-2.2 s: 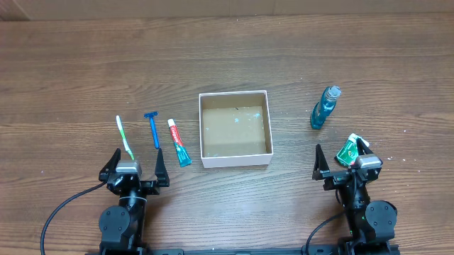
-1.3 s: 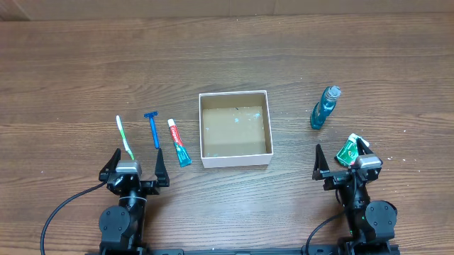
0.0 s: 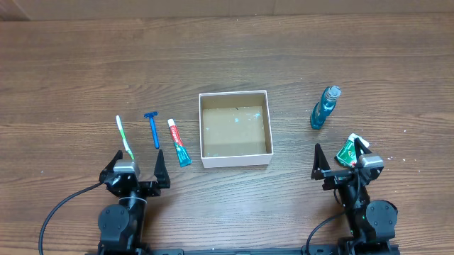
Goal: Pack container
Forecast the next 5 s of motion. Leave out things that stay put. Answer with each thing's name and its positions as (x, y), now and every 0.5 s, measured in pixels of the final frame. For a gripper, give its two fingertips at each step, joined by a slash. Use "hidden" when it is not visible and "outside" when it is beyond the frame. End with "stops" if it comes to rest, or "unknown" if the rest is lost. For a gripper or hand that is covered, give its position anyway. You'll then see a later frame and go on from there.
teal mouthwash bottle: (325, 108) (325, 108) (325, 108) (325, 108) (325, 108) (325, 108) (325, 108) (325, 108) (288, 98) (242, 101) (227, 111)
robot's left gripper: (122, 153)/(160, 151) (112, 137)/(153, 134) (114, 117)/(157, 114) (121, 118)/(162, 115) stops
robot's right gripper: (317, 145)/(354, 140) (317, 107)/(355, 105) (314, 76)/(351, 79) (315, 83)/(350, 91) (309, 92)/(341, 100) (315, 95)/(336, 100) (321, 97)/(336, 101) (323, 98)/(334, 100) (303, 76)/(316, 77) (234, 96)/(247, 93) (222, 104)/(234, 103)

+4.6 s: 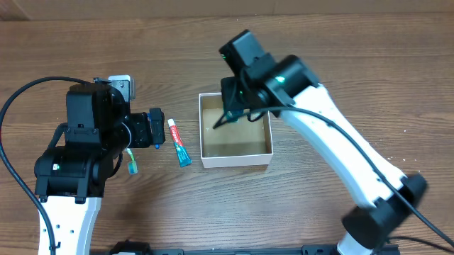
teal mouthwash bottle: (233, 103) (225, 113) (222, 113) stops
green soap packet: hidden hidden hidden hidden hidden hidden (352, 150) (352, 150) (352, 150) (350, 144) (338, 111)
robot's left gripper: (121, 119)/(162, 116) (121, 119)/(162, 116) (122, 119)/(163, 116) (114, 127)/(156, 123) (90, 140)/(133, 131) (84, 142)/(126, 131) stops
robot's right gripper: (229, 96)/(242, 94) (221, 105)/(232, 103) (218, 105)/(230, 104) (209, 105)/(239, 101) (310, 67)/(351, 78) (380, 102)/(414, 127) (345, 139)/(372, 160) (338, 143)/(365, 163) (345, 148)/(358, 159) (344, 149)/(357, 159) (319, 90)/(335, 95)

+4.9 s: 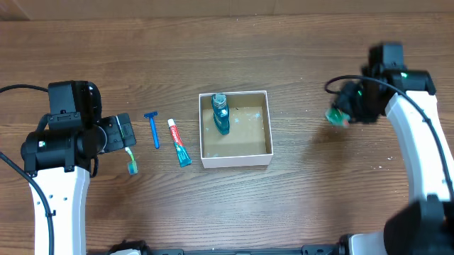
green soap packet: (342, 110) (310, 114) (279, 118) (249, 122) stops
red and teal toothpaste tube: (179, 143) (179, 143) (179, 143) (179, 143) (179, 143) (179, 143) (179, 143) (179, 143) (179, 143) (177, 146) (190, 134)
robot's left gripper: (85, 142)/(126, 130) (85, 142)/(126, 130) (85, 142)/(126, 130) (85, 142)/(126, 130) (85, 142)/(126, 130) (97, 136)/(137, 126) (140, 133)/(175, 125) (157, 136)/(188, 130) (169, 136)/(182, 133) (175, 135)/(176, 135) (174, 107)/(175, 107)
robot's right gripper: (330, 100)/(346, 107) (260, 101)/(277, 100) (246, 114)/(262, 113) (238, 115)/(263, 113) (242, 110)/(267, 108) (334, 83)/(370, 101) (347, 98)/(384, 117) stops

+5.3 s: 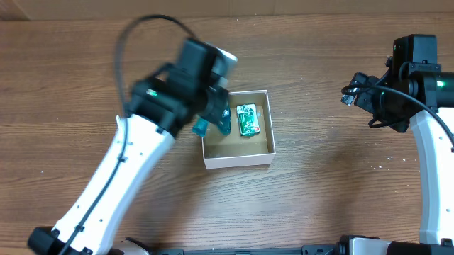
red and teal toothpaste tube: (209, 115) (228, 132) (242, 146) (247, 152) stops
blue razor: hidden hidden (152, 130) (152, 130) (152, 130) (155, 130) (157, 133) hidden (245, 140) (243, 145) (243, 145)
robot's left gripper: (216, 97)/(216, 98) (241, 128)/(241, 128) (215, 90)/(250, 116) (118, 96)/(156, 89) (141, 138)/(173, 130) (155, 135)/(164, 133) (159, 138)/(160, 138) (225, 104)/(226, 105) (230, 133)/(240, 141) (172, 109)/(213, 121) (86, 132)/(120, 113)

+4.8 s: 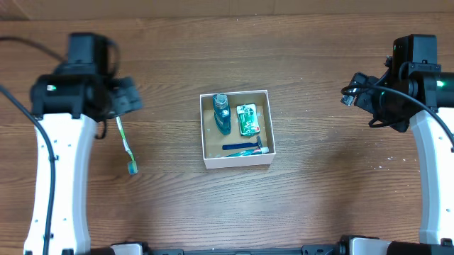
green and white toothbrush: (127, 145) (127, 145) (127, 145) (167, 129) (206, 114) (234, 133) (237, 143) (237, 144) stops
robot's left gripper: (89, 116)/(130, 100) (106, 153)/(137, 137) (123, 152)/(135, 146) (129, 153)/(130, 153) (191, 97)/(192, 98) (239, 127)/(240, 128) (222, 132)/(237, 146) (165, 116)/(200, 126) (107, 120)/(145, 110) (112, 120)/(149, 110) (110, 120)/(151, 109)
robot's right gripper: (346, 98)/(384, 115) (346, 98)/(384, 115) (346, 98)/(384, 115) (346, 98)/(384, 115) (346, 98)/(384, 115) (346, 97)/(384, 115) (346, 97)/(384, 115) (353, 107)/(358, 109) (305, 134)/(305, 134) (275, 155)/(277, 154) (285, 142)/(290, 141)

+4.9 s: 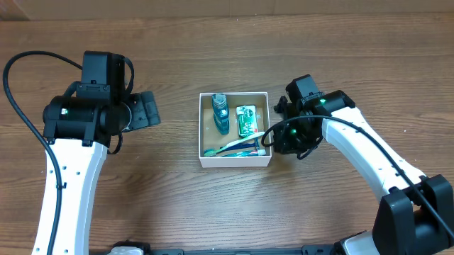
robot's left gripper: (110, 121)/(151, 110) (110, 107)/(152, 97) (104, 115)/(149, 107) (108, 169)/(150, 163) (112, 174)/(153, 166) (112, 174)/(153, 166) (112, 174)/(153, 166) (112, 174)/(153, 166) (112, 174)/(153, 166) (114, 175)/(154, 168) (114, 146)/(155, 145)
robot's right gripper: (278, 149)/(283, 149) (284, 70)/(319, 70) (320, 62)/(362, 69) (337, 143)/(378, 149) (335, 157)/(376, 164) (328, 151)/(368, 151) (316, 144)/(356, 135) (307, 150)/(345, 140) stops

